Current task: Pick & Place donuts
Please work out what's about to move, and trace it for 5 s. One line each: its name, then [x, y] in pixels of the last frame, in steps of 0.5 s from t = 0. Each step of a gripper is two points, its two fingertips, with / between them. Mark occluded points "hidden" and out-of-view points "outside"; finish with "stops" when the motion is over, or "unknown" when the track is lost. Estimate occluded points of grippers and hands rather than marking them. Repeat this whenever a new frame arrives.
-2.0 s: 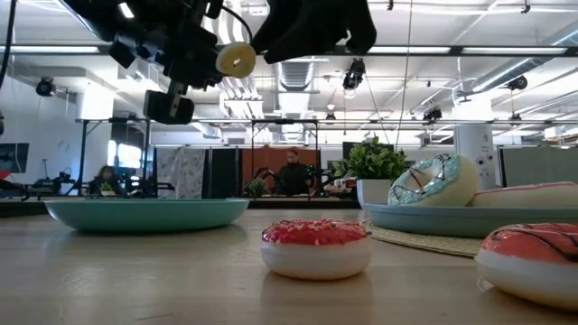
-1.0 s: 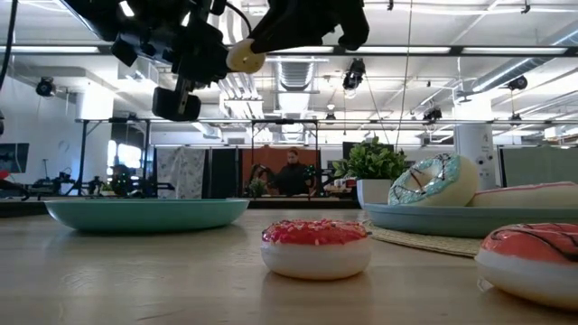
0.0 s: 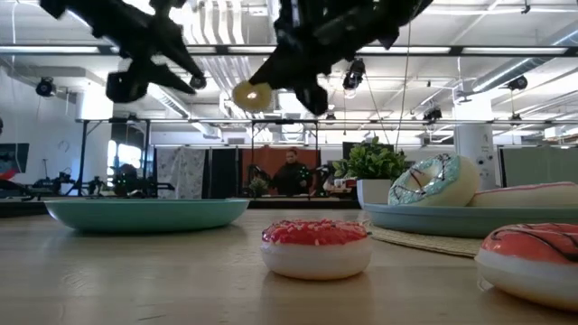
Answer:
yellow donut: [252, 96] [213, 160] [203, 195] [202, 209] hidden hidden hidden hidden hidden hidden hidden
robot's left gripper: [196, 90]/[202, 79] [182, 47]/[186, 36] [169, 60]/[174, 51] [172, 48]/[176, 39] [162, 61]/[166, 52] [41, 113]/[41, 101] outside outside outside outside outside
robot's right gripper: [251, 88]/[251, 89] [188, 145]/[189, 146] [192, 194]/[193, 195] [198, 205]/[202, 209] [207, 172]/[220, 184] [270, 137]/[273, 142] [307, 135]/[311, 142] [304, 135]/[307, 141] [306, 137]/[309, 143] [312, 145]/[313, 150] [312, 142]/[312, 146]

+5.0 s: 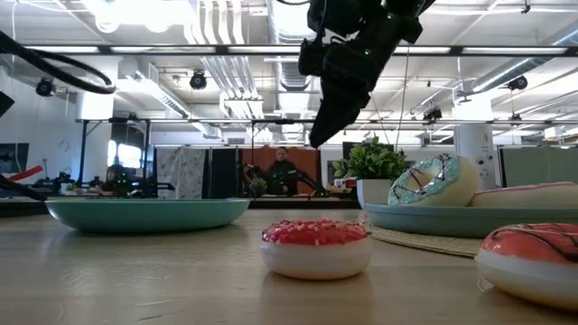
cream donut with brown drizzle: hidden [107, 31] [203, 21] [227, 34] [243, 33] [242, 34] [240, 49] [236, 100] [189, 164] [185, 200] [185, 200]
robot's left gripper: outside [109, 18]/[109, 18] [196, 18]/[196, 18] [231, 17]/[231, 17] [243, 23]/[243, 23] [244, 21]/[244, 21] [243, 29]/[243, 28] [194, 85]/[204, 66] [170, 48]/[179, 32] [146, 55]/[154, 43] [119, 57]/[124, 46]
robot's right gripper: [312, 142]/[312, 146] [297, 69]/[286, 79] [271, 2]/[253, 7] [259, 21]/[239, 22] [263, 26]/[243, 28] [251, 32]/[233, 33] [242, 53]/[235, 54] [241, 93]/[240, 94] [191, 166]/[192, 169] [187, 200]/[189, 202] [184, 189]/[196, 200]

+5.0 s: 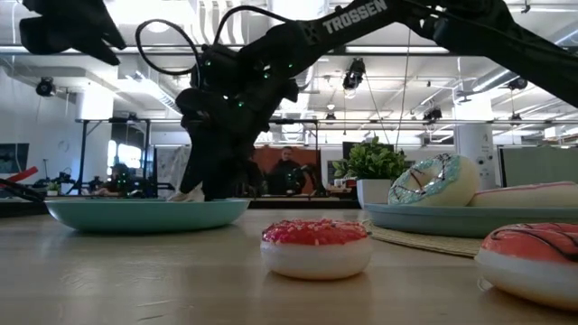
robot's left gripper: [119, 57]/[124, 46] outside outside outside outside outside [1, 174]/[1, 174] [130, 198]/[130, 198] [138, 207]/[141, 206] [155, 163]/[164, 156] [157, 105]/[165, 90]
robot's right gripper: [184, 189]/[196, 200] [212, 142]/[217, 149] [235, 135]/[236, 142] [239, 125]/[240, 132] [244, 133]/[245, 141] [244, 122]/[246, 130] [289, 105]/[290, 114] [340, 102]/[343, 115] [342, 103]/[348, 116] [344, 101]/[347, 113] [370, 90]/[358, 109]

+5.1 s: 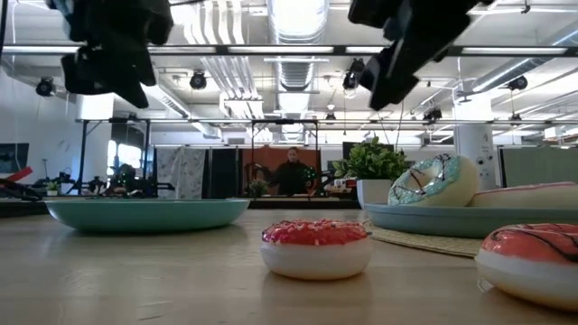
red donut with chocolate drizzle: [540, 265] [540, 265] [542, 250] [544, 230] [263, 92] [163, 149] hidden hidden hidden hidden hidden
red donut with sprinkles: [316, 249] [316, 249] [316, 249] [316, 249] [316, 249] [316, 249] [316, 249] [316, 249] [316, 249] [313, 248] [277, 225]
robot's left gripper: [149, 102]/[155, 86] [135, 94]/[135, 79] [136, 94]/[134, 79] [136, 94]/[134, 79] [102, 104]/[99, 92] [75, 93]/[74, 83] stops
robot's right gripper: [389, 86]/[373, 109] [468, 97]/[454, 135] [570, 245]/[524, 250] [575, 286]/[547, 283] [265, 106]/[266, 107] [163, 162]/[164, 163] [148, 176]/[168, 183] [233, 148]/[244, 156] [316, 201]/[310, 210] [308, 232]/[303, 237] [275, 242]/[275, 242]

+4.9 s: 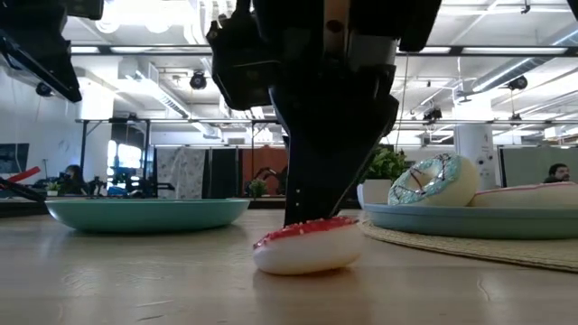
red donut with sprinkles: [308, 246] [155, 138] [160, 193] [160, 198] stops
robot's left gripper: [76, 94]/[74, 85] [55, 89]/[50, 78] [53, 88]/[50, 77] [55, 88]/[52, 77] [55, 89]/[51, 79] [65, 88]/[63, 79] [107, 99]/[103, 86] [171, 73]/[172, 58] [214, 40]/[217, 23] [223, 52]/[227, 37] [218, 60]/[222, 45]
robot's right gripper: [296, 258]/[297, 259] [158, 139]/[159, 140] [160, 188]/[162, 189] [170, 198]/[184, 200] [178, 196]/[196, 199] [184, 131]/[201, 138] [326, 99]/[332, 105] outside outside/[469, 1] [499, 28]/[485, 46] [490, 64]/[478, 78]

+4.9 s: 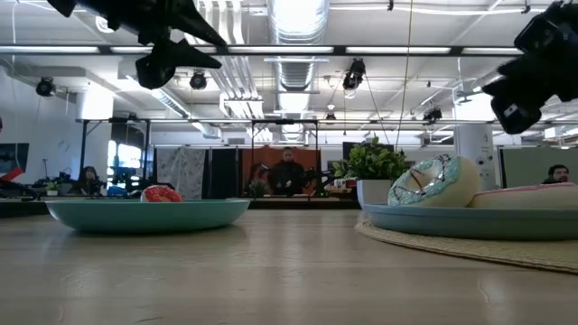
robot's left gripper: [219, 63]/[223, 47] [208, 58]/[210, 43] outside outside [145, 37]/[137, 25] [144, 88]/[137, 78] stops
robot's right gripper: [498, 80]/[486, 93] [447, 79]/[444, 91] [442, 88]/[441, 98] [442, 87]/[441, 98] [442, 87]/[441, 98] [442, 87]/[441, 97] [442, 87]/[441, 98] [442, 87]/[441, 97] [460, 70]/[452, 79] [479, 66]/[466, 76] [477, 70]/[465, 78]

